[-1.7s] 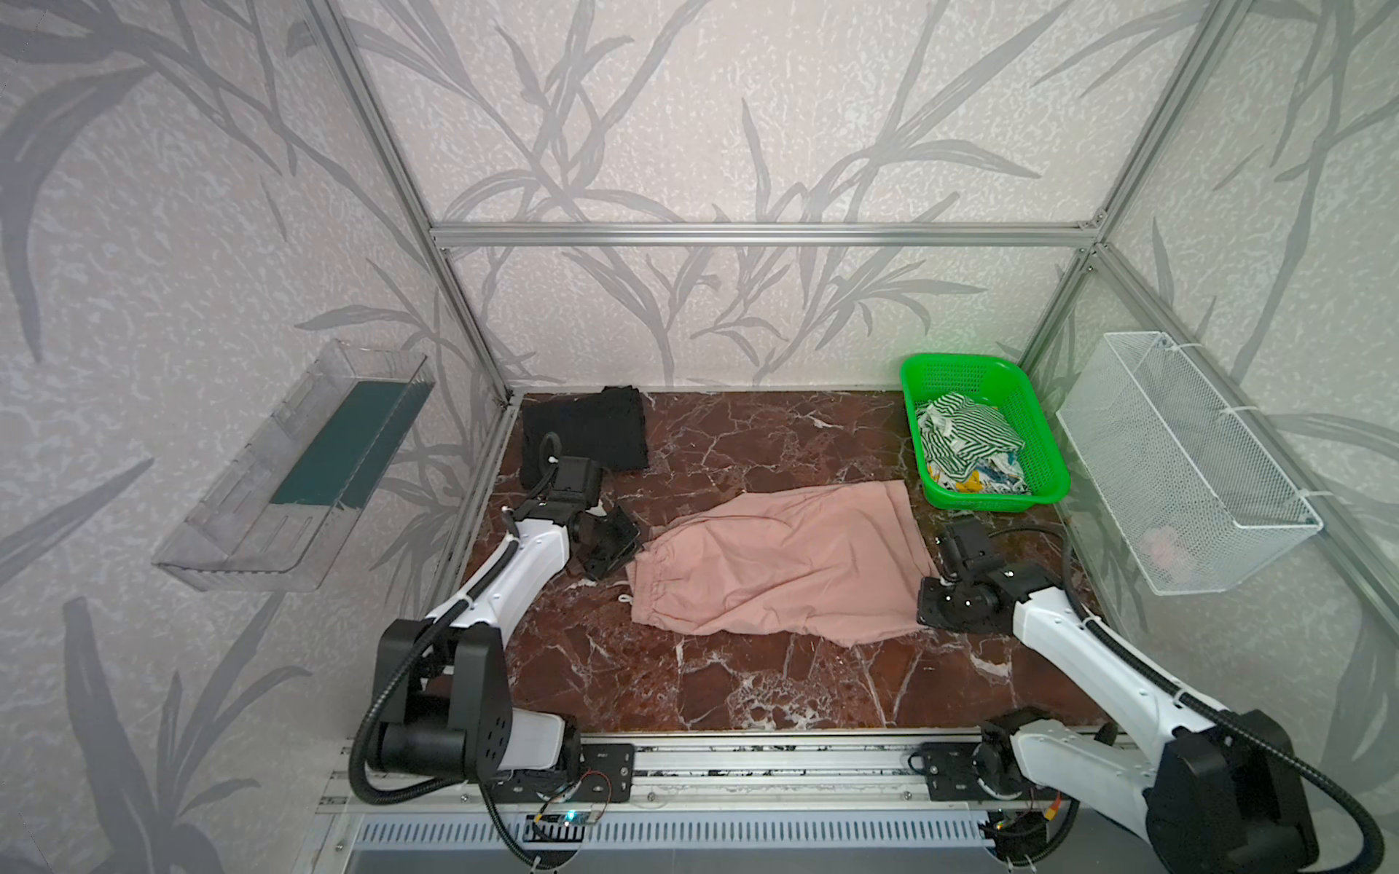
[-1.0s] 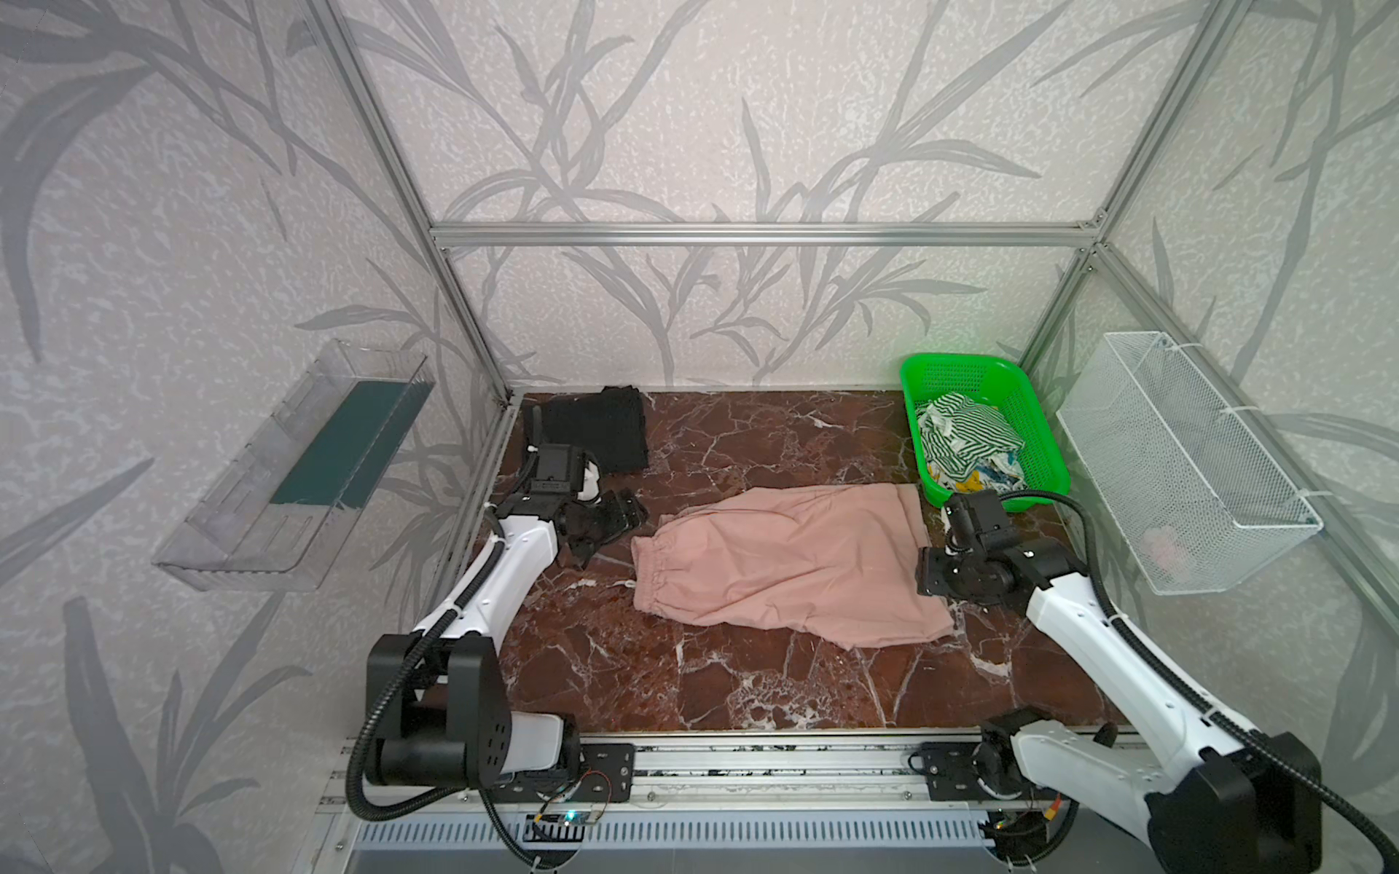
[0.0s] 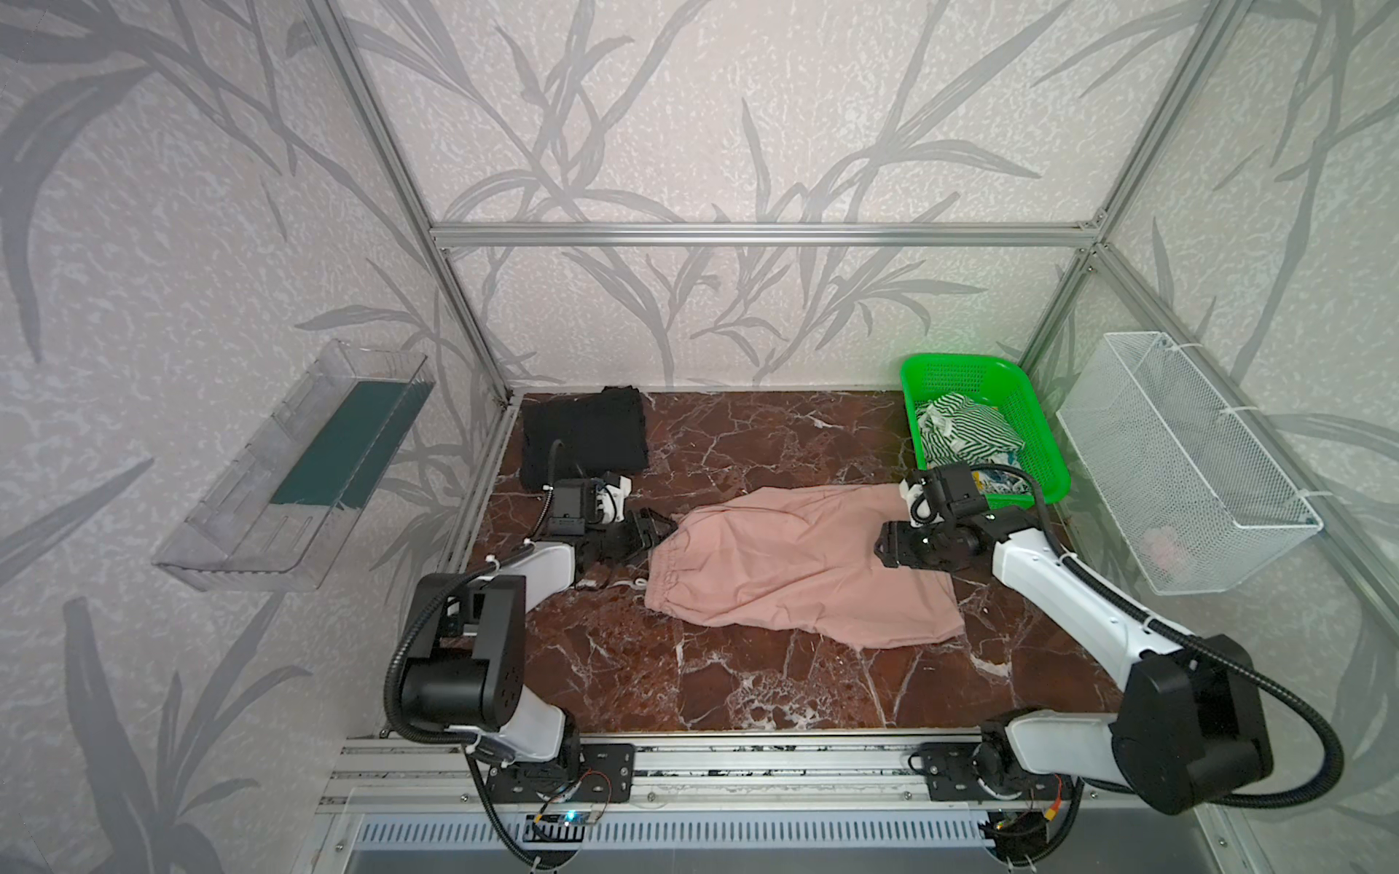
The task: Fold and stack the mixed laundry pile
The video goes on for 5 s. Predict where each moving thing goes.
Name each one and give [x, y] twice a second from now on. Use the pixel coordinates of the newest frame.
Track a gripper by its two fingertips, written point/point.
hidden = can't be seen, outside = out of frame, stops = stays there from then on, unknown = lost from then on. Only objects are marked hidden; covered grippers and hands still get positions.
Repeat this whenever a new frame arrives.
pink garment: [807, 566] [815, 568] [816, 568] [784, 586] [773, 590] [772, 588] [777, 581] [789, 562] [800, 544] stops
robot's left gripper: [659, 538]/[676, 526] [667, 549]/[685, 537] [679, 539]/[679, 539] [628, 584]/[628, 584] [614, 597]/[614, 597] [615, 592]/[615, 592] [615, 577]/[615, 577] [627, 521]/[627, 521] [663, 485]/[663, 485] [644, 487]/[667, 475] [634, 470]/[662, 463]
robot's right gripper: [876, 549]/[909, 552] [867, 540]/[900, 542] [869, 544]/[902, 546] [843, 585]/[871, 583] [834, 491]/[863, 487] [827, 497]/[848, 496] [851, 493]/[851, 493] [901, 458]/[902, 458] [900, 472]/[900, 472] [889, 489]/[905, 489] [880, 481]/[912, 474]

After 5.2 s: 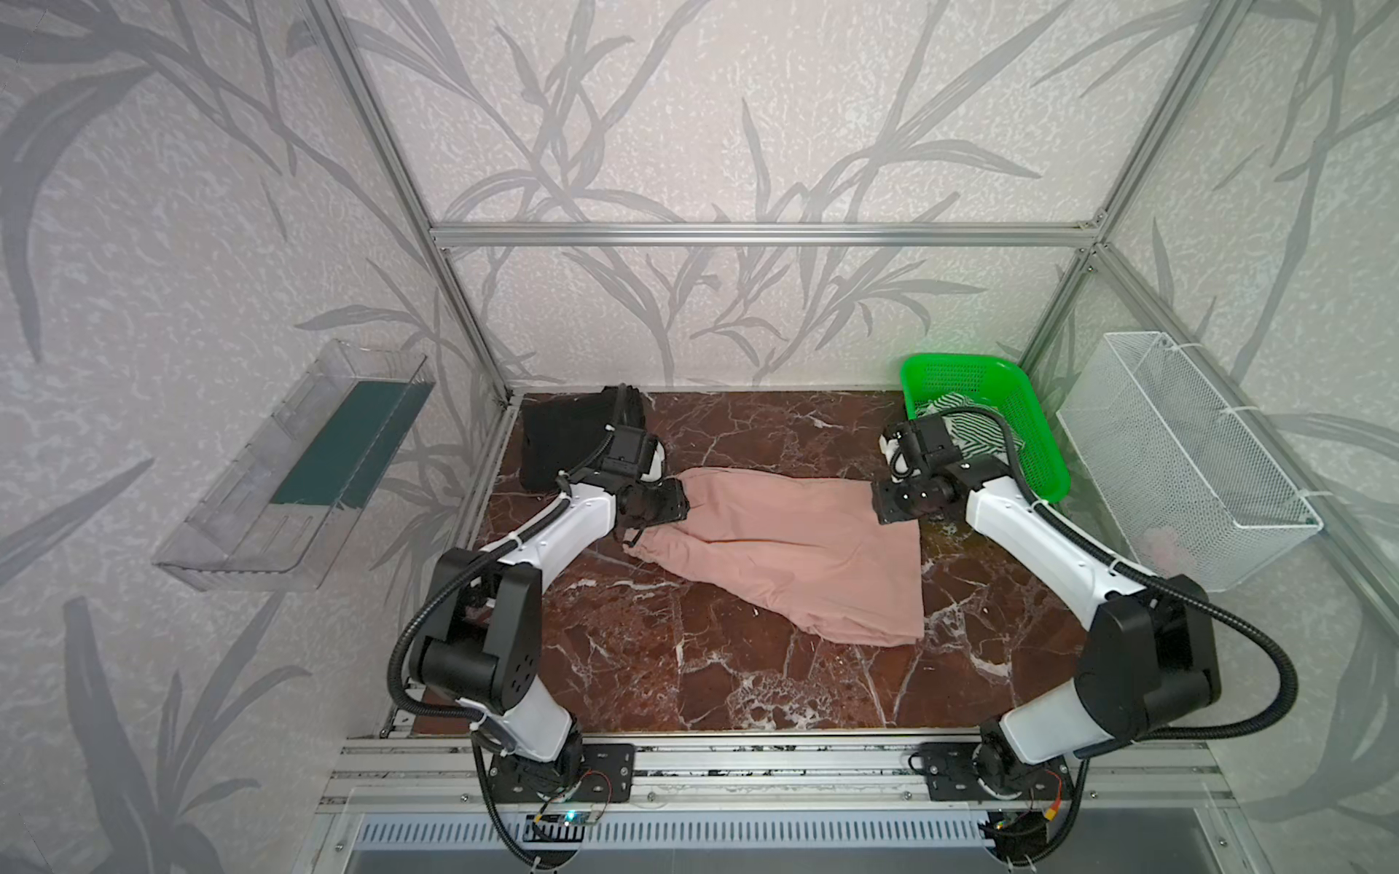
pink garment: [798, 546] [782, 551] [766, 562] [757, 569] [767, 568] [784, 565] [797, 560] [800, 558] [795, 559] [786, 558] [776, 558]
robot's left gripper: [662, 510]/[685, 505] [645, 542]/[670, 533] [618, 596]/[648, 580] [570, 596]/[605, 574] [595, 610]/[625, 592] [633, 605]/[663, 586] [638, 600]/[672, 584] [633, 587]/[670, 574] [656, 570]/[675, 563] [661, 570]/[662, 570] [632, 533]/[632, 533]
robot's right gripper: [875, 505]/[904, 501] [876, 603]/[905, 605] [874, 578]/[903, 578] [780, 570]/[805, 564] [782, 579]/[805, 578] [853, 564]/[879, 563] [777, 552]/[801, 545] [749, 583]/[771, 579] [751, 581]/[773, 576] [758, 579]/[781, 573] [782, 550]/[807, 543]

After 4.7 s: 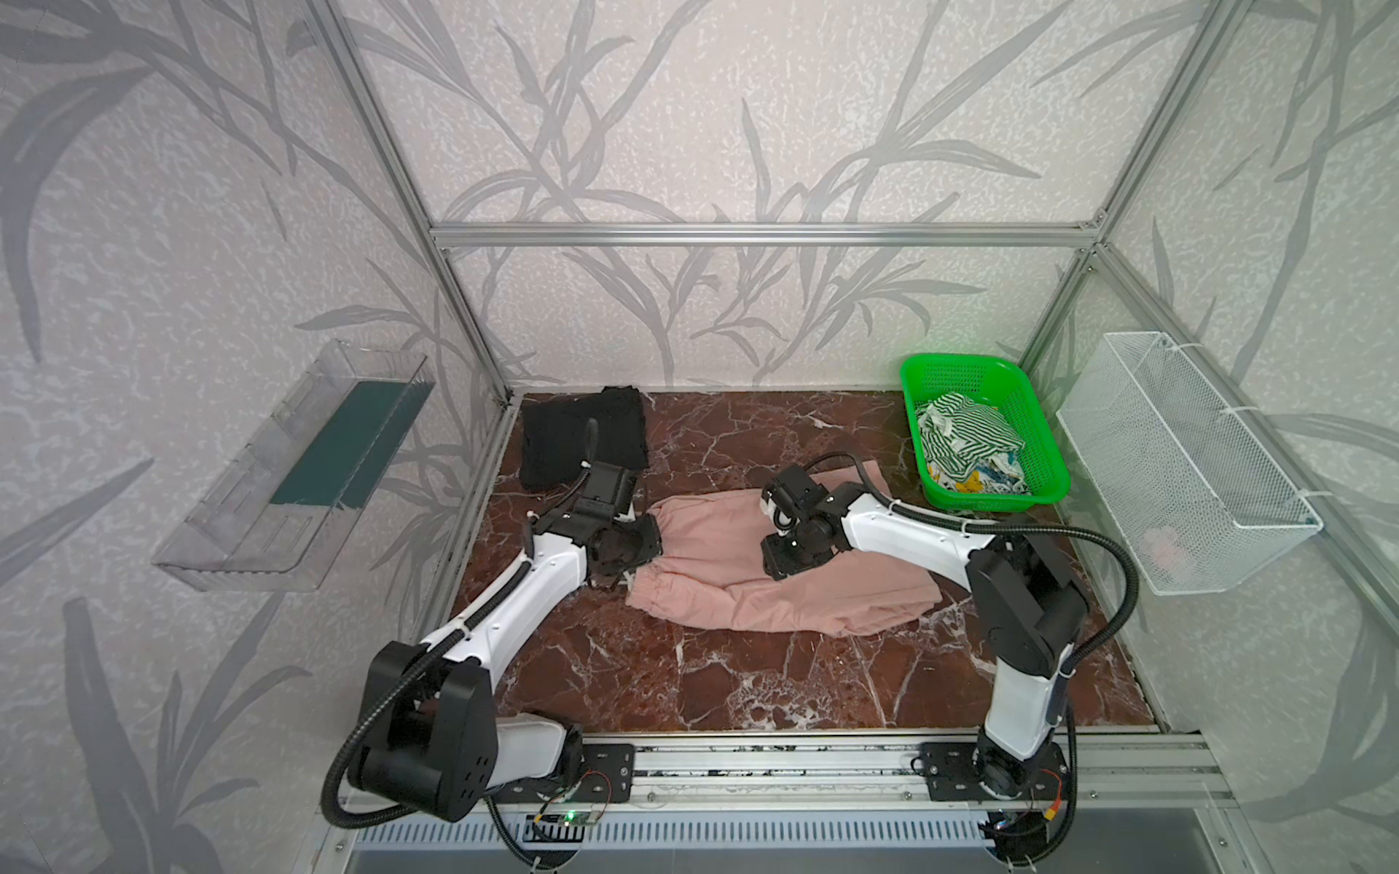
pink garment: [783, 557] [772, 558] [761, 559] [754, 558] [752, 556] [750, 553] [762, 558] [772, 562] stops
robot's left gripper: [651, 548]/[651, 548] [621, 518]/[621, 518] [660, 515]/[660, 515] [668, 507]/[668, 507] [661, 512]/[661, 512] [659, 487]/[659, 487] [705, 487]/[705, 487] [760, 512]/[760, 512] [810, 511]/[838, 505] [729, 530]/[756, 526] [725, 574]/[749, 570]
robot's right gripper: [766, 569]/[789, 562] [794, 559]/[818, 552] [733, 589]/[744, 587] [718, 569]/[726, 568] [715, 513]/[720, 512] [775, 502]/[781, 502] [836, 575]/[843, 575] [839, 584]/[845, 584] [850, 572]/[857, 573] [826, 540]/[850, 539] [801, 559]/[826, 563]

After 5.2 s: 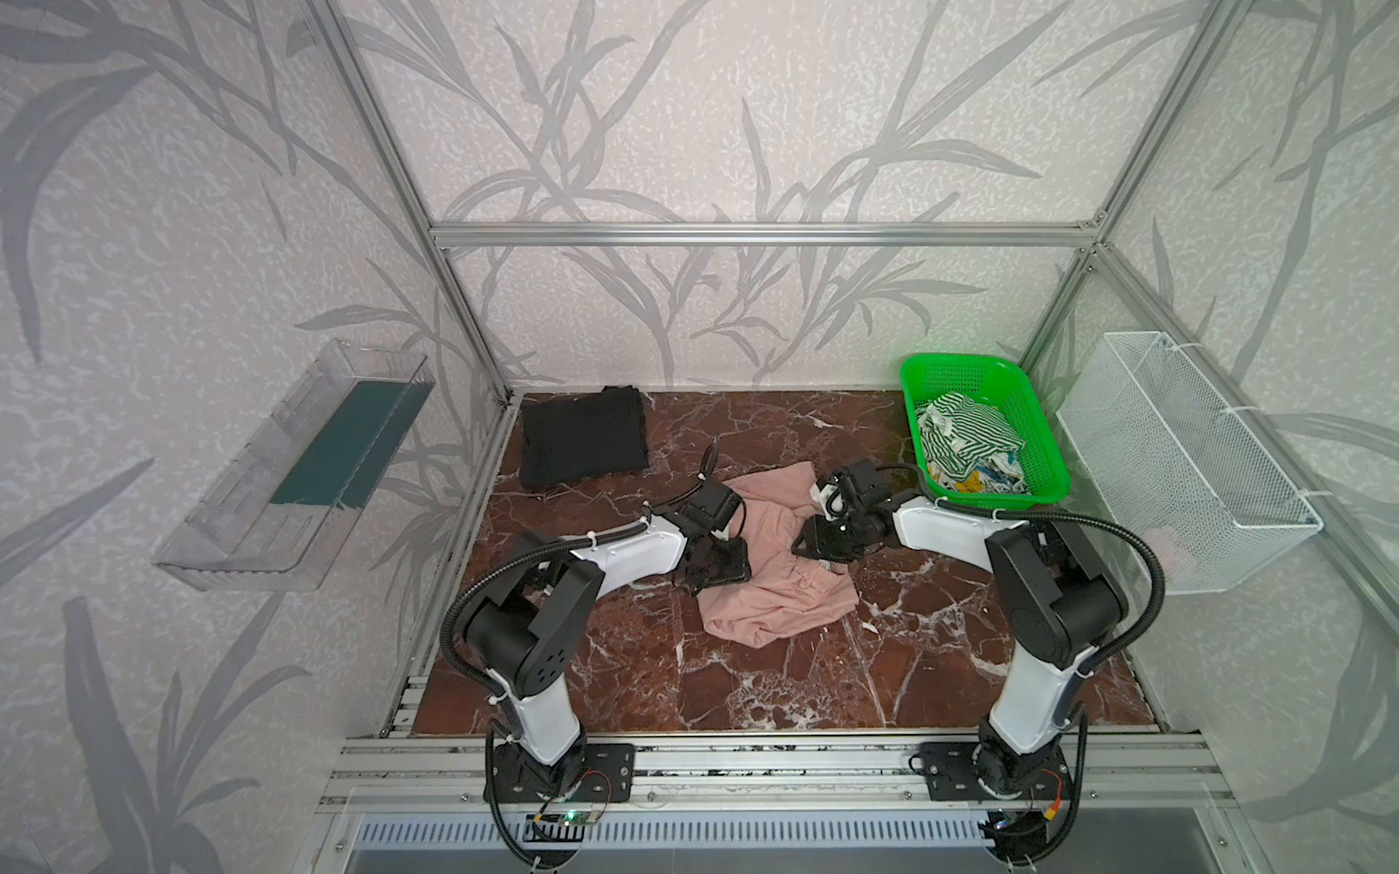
robot's left gripper: [728, 579]/[751, 576] [731, 571]/[754, 568] [732, 540]/[757, 537] [739, 535]/[763, 533] [738, 557]/[761, 555] [740, 555]/[763, 554] [747, 549]/[768, 549] stops
robot's right gripper: [791, 552]/[809, 555] [789, 530]/[790, 530] [820, 527]/[820, 527] [849, 573]/[850, 573] [830, 564]/[865, 568] [818, 558]/[832, 564] [823, 547]/[830, 548] [821, 580]/[837, 577] [824, 589]/[852, 587] [834, 586]/[868, 590] [823, 577]/[850, 589]

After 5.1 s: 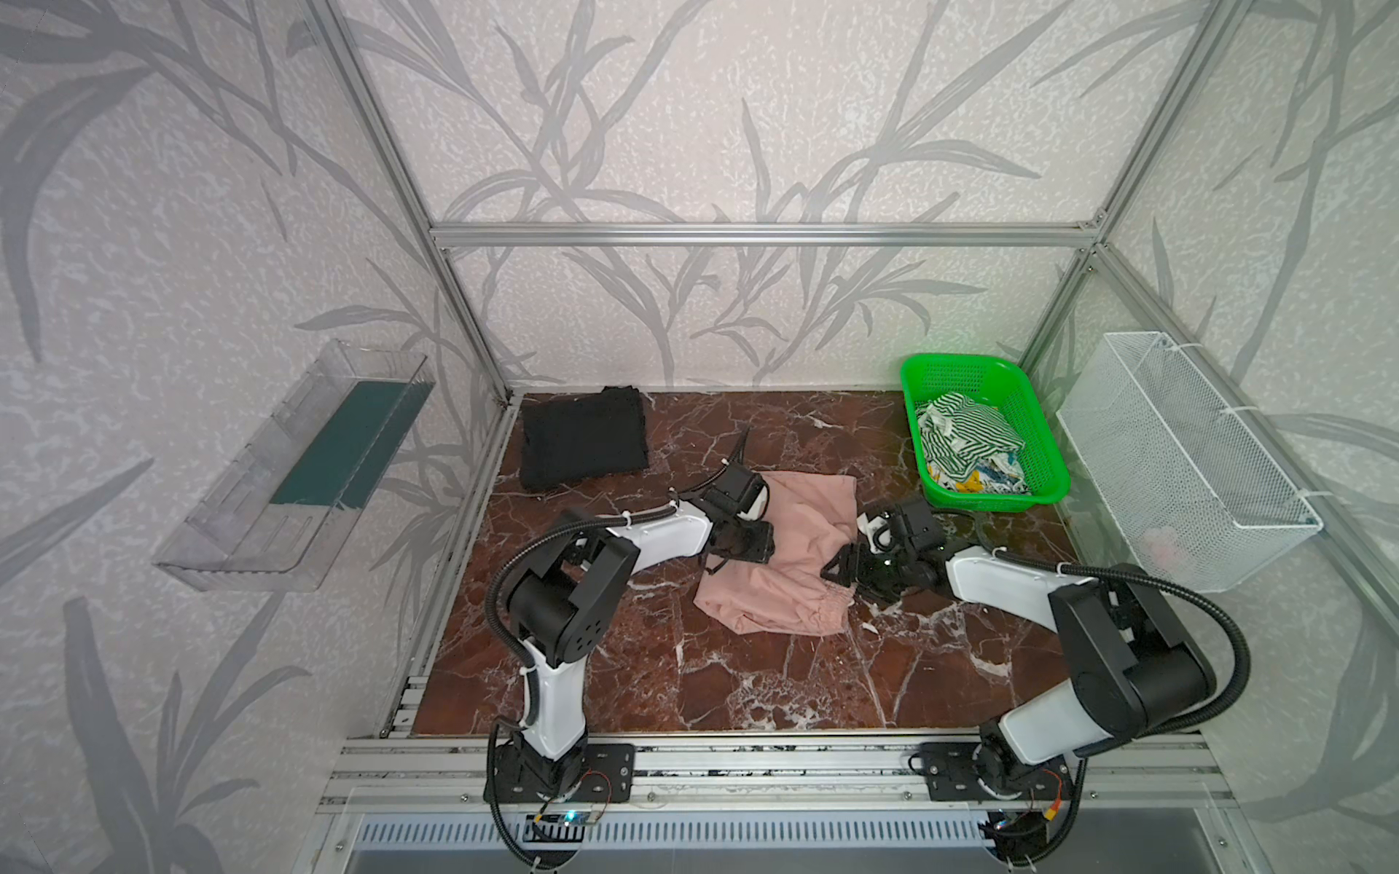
robot's left gripper: [753, 549]/[774, 552] [755, 550]/[776, 553] [756, 550]/[776, 553] [756, 549]/[777, 552] [744, 539]/[766, 540] [714, 519]/[738, 519] [711, 538]/[740, 539] [722, 579]/[740, 578] [777, 603]/[803, 605] [699, 506]/[737, 507] [705, 542]/[711, 542]
robot's right gripper: [822, 576]/[845, 588] [832, 574]/[847, 580] [828, 568]/[848, 574] [825, 567]/[843, 572] [823, 546]/[825, 547] [807, 530]/[810, 530] [823, 545]/[831, 545] [806, 518]/[817, 517] [799, 494]/[831, 487] [813, 534]/[844, 534] [822, 568]/[846, 572]

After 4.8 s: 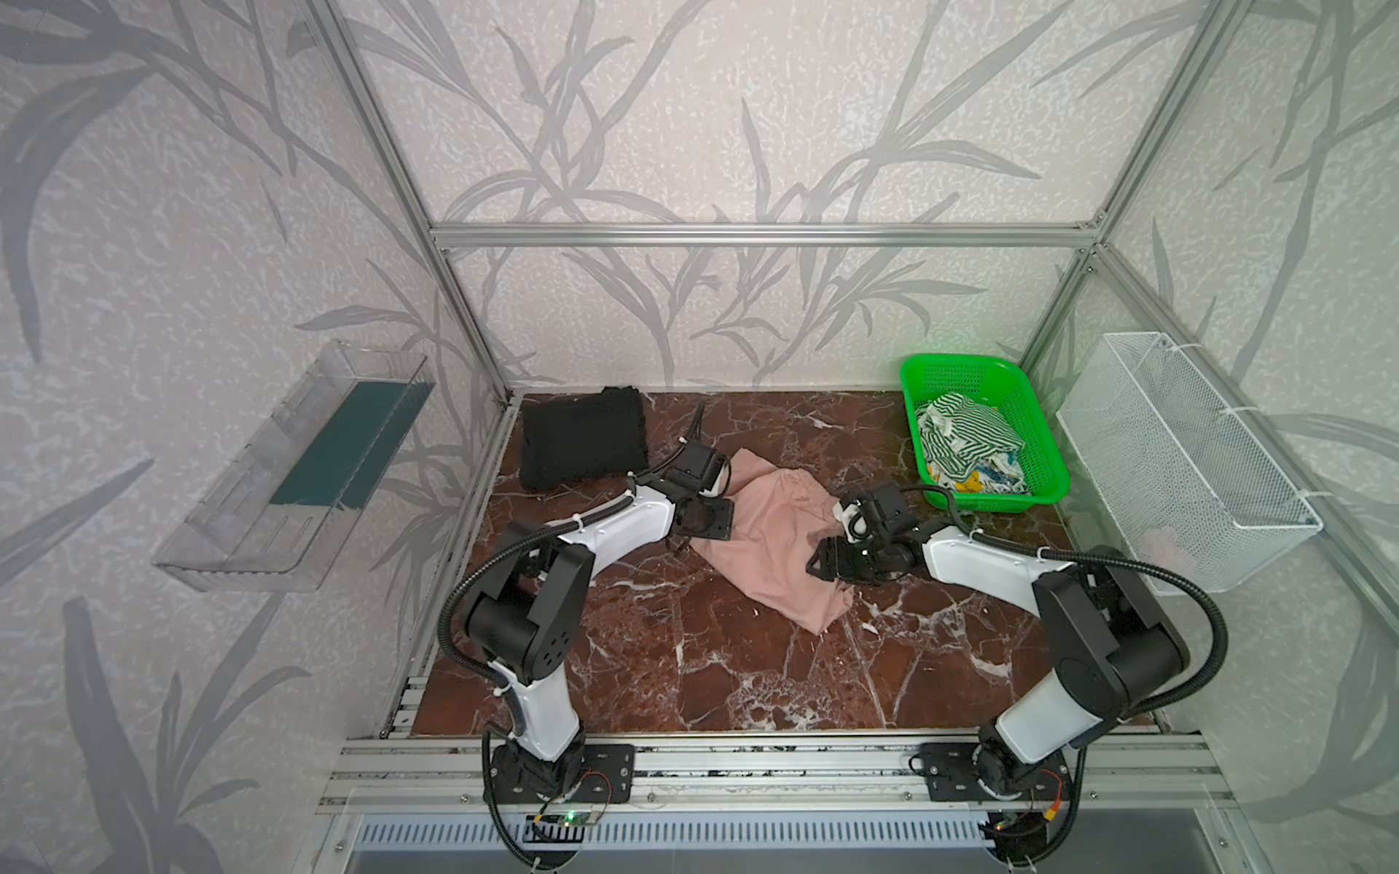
pink garment: [780, 535] [784, 543] [784, 544] [783, 544] [783, 544] [769, 527] [686, 424] [635, 418] [614, 417] [598, 422] [592, 425]
robot's left gripper: [706, 521]/[730, 524] [695, 580]/[708, 578] [671, 547]/[721, 543] [687, 531]/[732, 535] [714, 536]/[732, 536] [712, 500]/[712, 500] [657, 372]/[657, 372] [568, 374]/[568, 374] [559, 379]/[559, 379] [495, 396]/[537, 395] [550, 466]/[603, 462]
robot's right gripper: [808, 568]/[836, 574] [835, 562]/[858, 565] [840, 559]/[863, 558] [837, 561]/[861, 560] [836, 561]/[860, 560] [843, 542]/[878, 540] [844, 550]/[879, 548] [842, 548]/[876, 545] [840, 547]/[874, 544] [842, 546]/[876, 542] [886, 511]/[940, 506]

